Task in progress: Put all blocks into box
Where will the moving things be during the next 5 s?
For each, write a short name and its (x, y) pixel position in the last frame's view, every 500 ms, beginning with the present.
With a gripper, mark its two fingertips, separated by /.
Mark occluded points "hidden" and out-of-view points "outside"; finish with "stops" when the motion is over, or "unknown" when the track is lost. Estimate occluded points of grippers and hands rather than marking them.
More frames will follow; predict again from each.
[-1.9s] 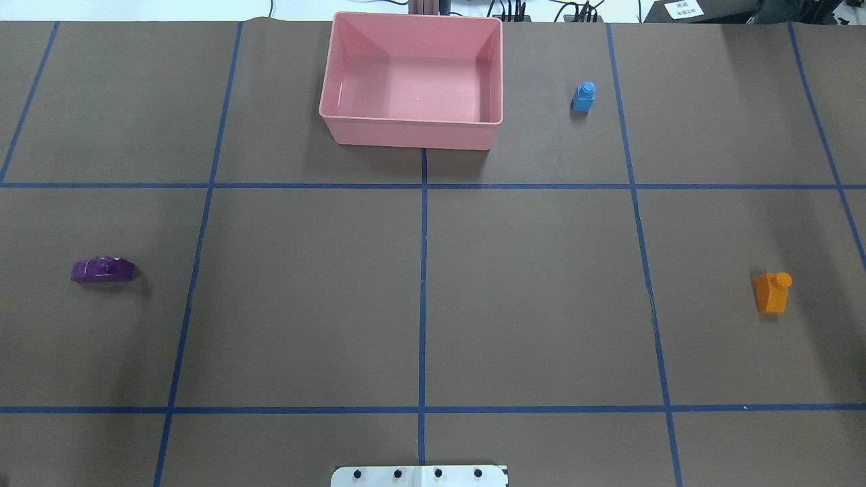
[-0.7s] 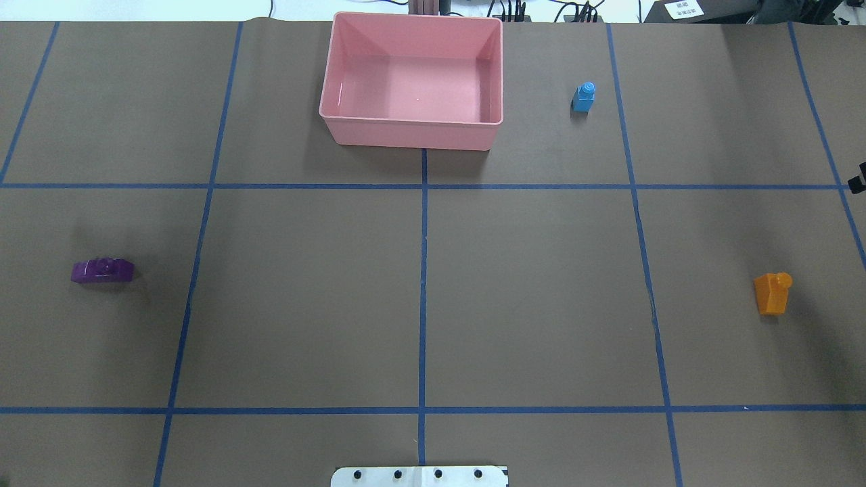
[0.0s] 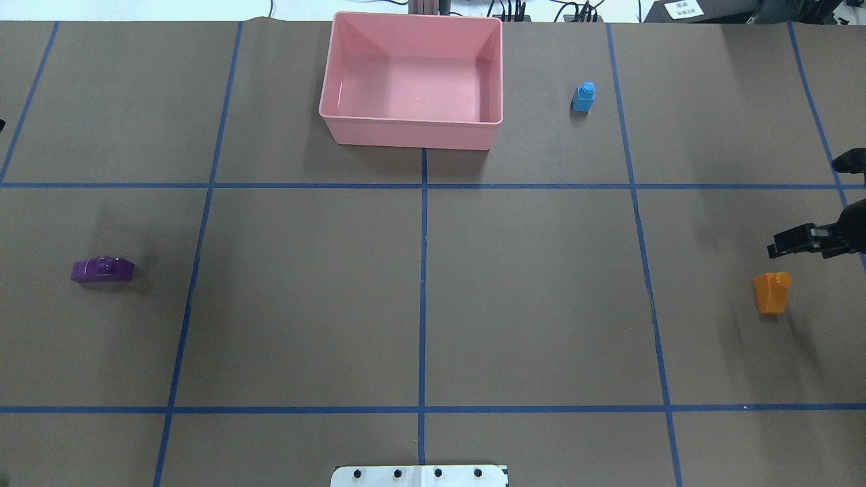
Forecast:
orange block: (773, 294) (773, 294) (770, 294) (748, 260) (684, 173) (584, 76) hidden hidden (472, 106) stops
robot's left gripper: outside outside/(1, 128) outside/(1, 128) outside/(9, 132) outside/(13, 134) outside/(24, 135) outside/(28, 137) outside/(37, 137) (54, 140)/(90, 157) (96, 200)/(126, 228) (85, 236)/(101, 277)
robot's right gripper: (774, 251)/(824, 250) (753, 273)/(802, 273) (751, 283)/(788, 283) (741, 266)/(758, 266) (679, 157)/(697, 160) (570, 60)/(588, 65) (484, 39)/(502, 43) (456, 70)/(489, 76) (444, 61)/(492, 71) (489, 44)/(539, 57) (507, 39)/(558, 51)

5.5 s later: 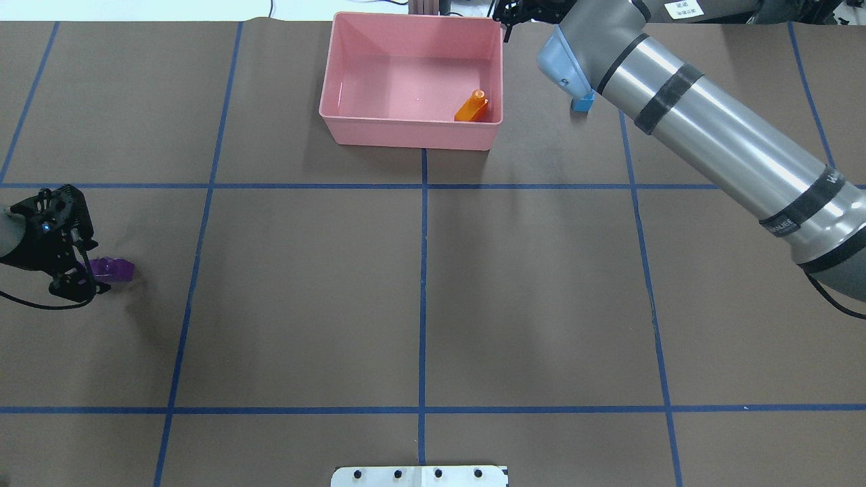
purple block: (103, 271) (121, 257) (140, 244) (201, 191) (300, 104) (347, 39) (360, 64) (359, 88) stops
small blue block: (583, 97) (583, 97) (583, 97) (583, 97) (583, 97) (583, 97) (583, 97) (583, 97) (583, 97) (583, 81) (556, 58)
robot's left gripper: (94, 246)/(106, 287) (106, 259)/(112, 277) (120, 250)/(129, 262) (205, 195)/(220, 198) (307, 105)/(324, 102) (339, 30)/(357, 24) (341, 37)/(361, 34) (340, 49)/(377, 49) (334, 46)/(383, 47) (333, 49)/(381, 50) (317, 56)/(364, 60)
robot's right gripper: (509, 41)/(560, 52) (507, 39)/(558, 51) (506, 38)/(557, 50) (513, 41)/(564, 52) (542, 45)/(592, 50) (572, 49)/(620, 50) (576, 64)/(621, 65) (572, 73)/(616, 74) (564, 93)/(607, 93) (575, 95)/(592, 95) (555, 26)/(571, 31)

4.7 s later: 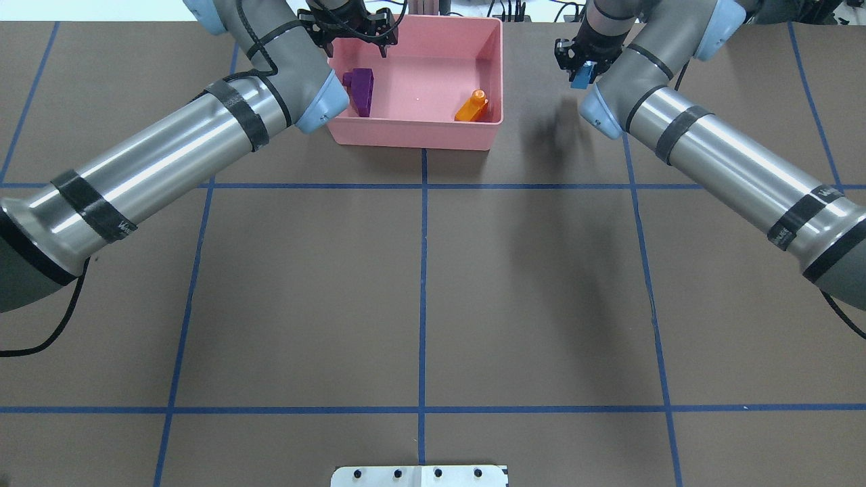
small blue block: (583, 74) (544, 51) (505, 28) (478, 46) (453, 87) (444, 103) stops
robot's left gripper: (332, 51)/(380, 52) (309, 57)/(356, 62) (306, 57)/(352, 62) (306, 58)/(353, 63) (292, 69)/(338, 74) (195, 116)/(240, 123) (45, 226)/(90, 242) outside outside outside outside
robot's right gripper: (573, 78)/(589, 80) (538, 10)/(555, 17) (486, 17)/(503, 22) (475, 20)/(501, 27) (474, 4)/(520, 17) (546, 23)/(598, 29) (679, 102)/(734, 102) (781, 188)/(841, 186) (794, 204)/(855, 202) (802, 215)/(863, 213) (799, 218)/(860, 216)

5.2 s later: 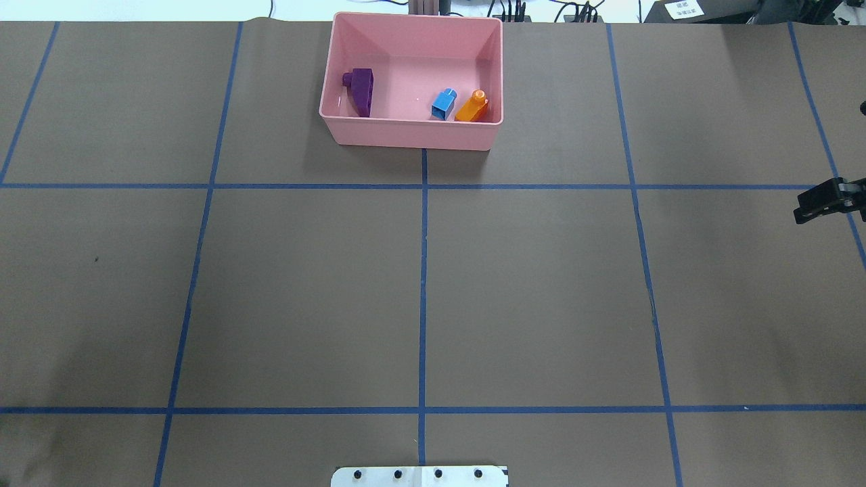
long blue block: hidden hidden hidden hidden hidden hidden hidden (250, 193) (323, 116) (391, 47) (404, 64)
robot's left gripper: outside outside outside outside outside (30, 420)/(46, 426) (134, 294)/(151, 295) (232, 158)/(252, 154) (336, 40)/(357, 34) (371, 13)/(390, 7) (373, 32)/(402, 24)
robot's right gripper: (797, 218)/(858, 215) (794, 216)/(855, 214) (793, 217)/(853, 214) (790, 217)/(851, 215) (787, 215)/(847, 212) (781, 210)/(841, 207) (780, 209)/(840, 206) (778, 207)/(838, 204) (779, 207)/(838, 204) (806, 229)/(865, 223) (862, 263)/outside

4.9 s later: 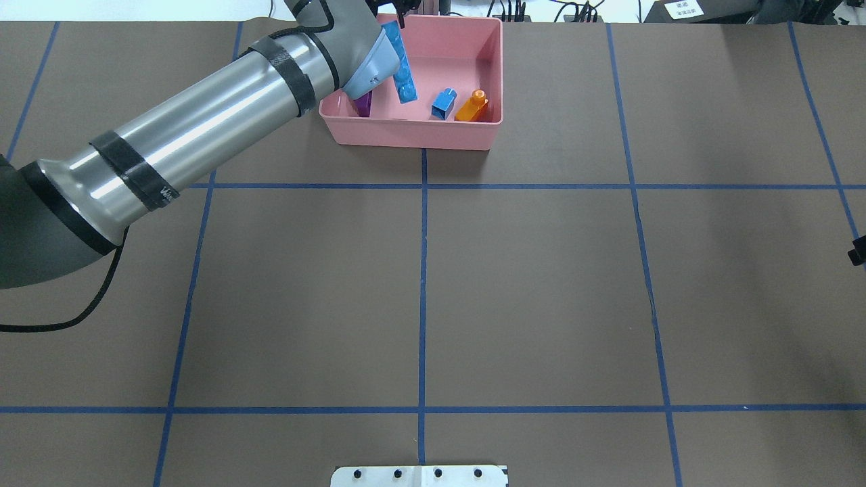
long blue block: (399, 62) (431, 75) stops
robot's left gripper: (375, 29)/(398, 23) (370, 39)/(420, 27) (334, 67)/(383, 67) (250, 79)/(296, 88) (212, 84)/(257, 93) (213, 85)/(258, 94) (215, 85)/(260, 95) (215, 85)/(260, 94) (214, 84)/(260, 93) (198, 76)/(246, 84) (130, 84)/(181, 99)
robot's right gripper: (854, 259)/outside outside outside outside outside outside outside outside outside outside outside

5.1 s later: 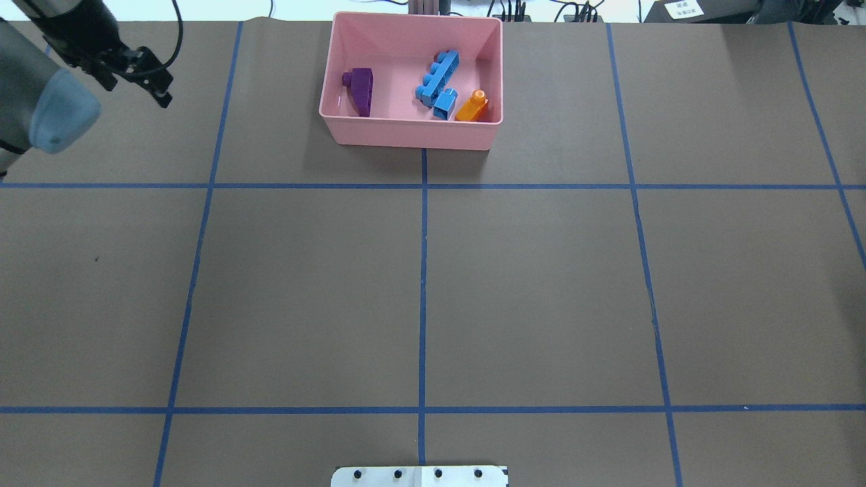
green block: hidden (858, 127) hidden hidden hidden hidden hidden (401, 115) stops
robot's left gripper: (116, 88)/(167, 103) (33, 108)/(86, 123) outside/(44, 106) outside/(40, 105) outside/(39, 106) outside/(39, 107) outside/(30, 120) outside outside outside outside
robot's right gripper: outside outside (759, 84)/(779, 84) (596, 48)/(616, 49) (489, 32)/(508, 34) (438, 46)/(455, 50) (406, 45)/(449, 59) (419, 18)/(469, 33) (515, 4)/(568, 11) (669, 37)/(721, 35) (828, 118)/outside

